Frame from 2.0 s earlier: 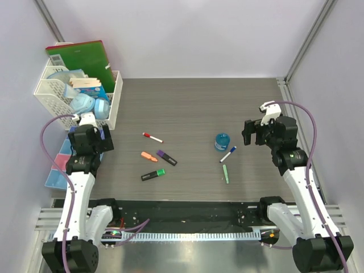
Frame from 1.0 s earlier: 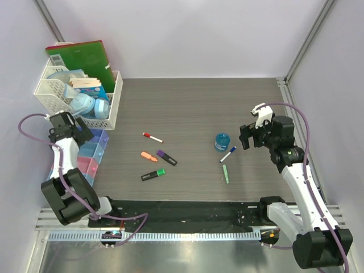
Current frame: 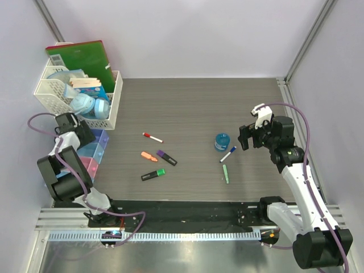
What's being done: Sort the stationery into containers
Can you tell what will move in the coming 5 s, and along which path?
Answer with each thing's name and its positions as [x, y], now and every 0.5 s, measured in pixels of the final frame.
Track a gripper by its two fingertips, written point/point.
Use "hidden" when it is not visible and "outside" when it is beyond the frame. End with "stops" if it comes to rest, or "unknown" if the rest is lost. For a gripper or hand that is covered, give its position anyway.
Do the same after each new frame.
blue, pink and purple compartment organizer: [77, 159] [81, 159] [89, 158] [102, 155] [111, 151] [113, 148] [116, 144] stops
robot's left gripper: [80, 147]/[92, 140] [92, 145]/[101, 143] [101, 146]/[110, 146] [114, 146]/[122, 146] [124, 143]/[131, 143] [123, 133]/[130, 133] [125, 130]/[130, 129] stops
robot's right gripper: [239, 138]/[258, 129] [240, 137]/[258, 129] [240, 137]/[258, 129] [240, 137]/[259, 129] [240, 137]/[258, 129] [220, 137]/[233, 123] [189, 135]/[199, 121] [163, 130]/[170, 117] [158, 138]/[166, 126] [156, 144]/[160, 137] [159, 138]/[159, 138]

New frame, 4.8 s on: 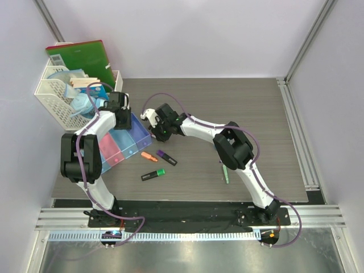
blue, pink and purple compartment organizer: [117, 143] [120, 140] [124, 137] [130, 134] [137, 135] [145, 136] [152, 136] [165, 126] [164, 117] [163, 114] [163, 114]
black highlighter with purple cap: [167, 158] [167, 158] [167, 158] [167, 158] [169, 159] [171, 161] [174, 163] stops
white basket of supplies: [80, 89] [82, 87] [84, 86] [86, 86] stops
robot's left gripper: [123, 128]/[129, 128] [123, 128]/[129, 128] [130, 124]/[133, 125] [140, 119]/[143, 119] [145, 122]/[148, 122] [156, 127]/[158, 127] [169, 130]/[170, 131] [185, 125]/[185, 125] [181, 111]/[184, 112] [182, 103]/[183, 103] [180, 106]/[194, 105]
robot's right gripper: [158, 140]/[159, 138] [162, 136]/[162, 136] [185, 120]/[185, 120] [198, 100]/[198, 100] [200, 102]/[201, 102] [202, 102]/[202, 102] [204, 103]/[205, 103] [208, 102]/[209, 101] [217, 99]/[217, 99] [227, 96]/[227, 96] [230, 96]/[230, 96]

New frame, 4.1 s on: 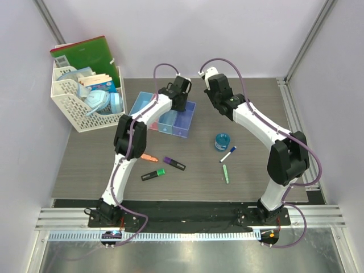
blue, pink and purple compartment organizer: [162, 115] [163, 114] [163, 113] [164, 113] [165, 112] [166, 111] [166, 110] [167, 110] [169, 109] [176, 109] [177, 109]
white basket of supplies: [89, 87] [88, 87] [88, 87] [87, 87] [87, 87] [87, 87] [86, 88] [83, 88] [80, 89] stops
robot's left gripper: [179, 109]/[180, 109] [184, 102]/[186, 102] [175, 102]/[190, 101] [153, 82]/[159, 82] [147, 93]/[147, 93] [134, 95]/[134, 95] [126, 108]/[126, 108] [118, 112]/[118, 112] [123, 115]/[123, 115] [138, 116]/[138, 116] [140, 119]/[140, 119]
robot's right gripper: [220, 97]/[220, 97] [228, 96]/[229, 96] [230, 96]/[230, 96] [226, 98]/[226, 98] [226, 99]/[226, 99] [224, 101]/[225, 101] [205, 107]/[206, 107] [179, 111]/[179, 111] [174, 107]/[175, 107] [180, 104]/[180, 104] [186, 107]/[187, 106]

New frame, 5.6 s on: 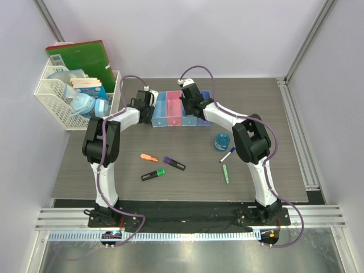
round blue jar: [222, 142] [222, 142] [222, 142] [222, 142] [222, 142] [218, 141] [212, 138] [197, 128] [187, 121] [182, 118] [181, 115]
robot's left gripper: [147, 120]/[147, 120] [146, 119]/[146, 119] [130, 109]/[147, 116] [124, 113]/[142, 121] [122, 121]/[140, 128] [123, 123]/[141, 131] [137, 124]/[153, 131] [158, 126]/[169, 138] [163, 117]/[172, 132] [172, 122]/[179, 137] [175, 122]/[182, 133]
robot's right gripper: [188, 109]/[188, 109] [186, 109]/[194, 106] [210, 99]/[222, 93] [222, 138]/[235, 130] [216, 146]/[230, 136] [219, 144]/[229, 137] [210, 140]/[219, 133] [197, 126]/[200, 120] [193, 121]/[192, 118] [187, 117]/[185, 115] [184, 116]/[183, 114]

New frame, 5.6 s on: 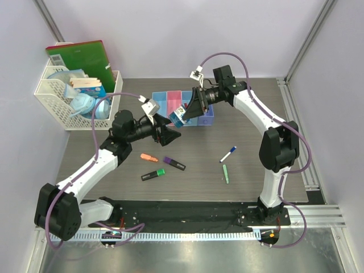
robot's left gripper: [172, 122]/[181, 133] [172, 120]/[181, 133] [170, 118]/[180, 131] [170, 116]/[180, 130] [173, 117]/[181, 129] [173, 117]/[181, 128] [173, 118]/[180, 128] [172, 117]/[179, 127] [162, 107]/[172, 116] [151, 93]/[160, 102] [142, 95]/[148, 105]
robot's right gripper: [182, 119]/[182, 116] [184, 119]/[183, 116] [185, 121]/[184, 117] [186, 120]/[185, 116] [181, 122]/[180, 119] [181, 122]/[180, 119] [181, 120]/[180, 117] [181, 119]/[181, 116] [193, 109]/[200, 102] [204, 120]/[215, 108] [208, 128]/[218, 116]

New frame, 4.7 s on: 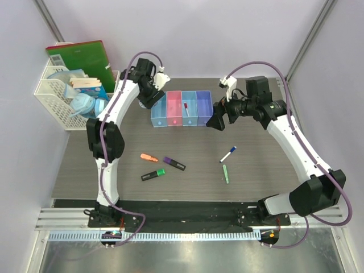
round blue jar: [146, 101] hidden hidden hidden hidden [159, 108] stops
robot's left gripper: [144, 99]/[151, 107] [148, 95]/[153, 107] [151, 98]/[153, 110] [153, 98]/[153, 110] [155, 98]/[154, 110] [158, 92]/[157, 110] [156, 91]/[160, 109] [148, 112]/[161, 128] [147, 124]/[160, 139] [146, 126]/[159, 141] [146, 128]/[159, 142]
robot's right gripper: [207, 124]/[218, 112] [209, 130]/[219, 118] [210, 134]/[221, 121] [211, 136]/[221, 124] [211, 136]/[222, 123] [211, 138]/[222, 125] [211, 138]/[221, 125] [212, 143]/[225, 137] [219, 146]/[234, 145] [221, 150]/[234, 151] [222, 145]/[230, 145]

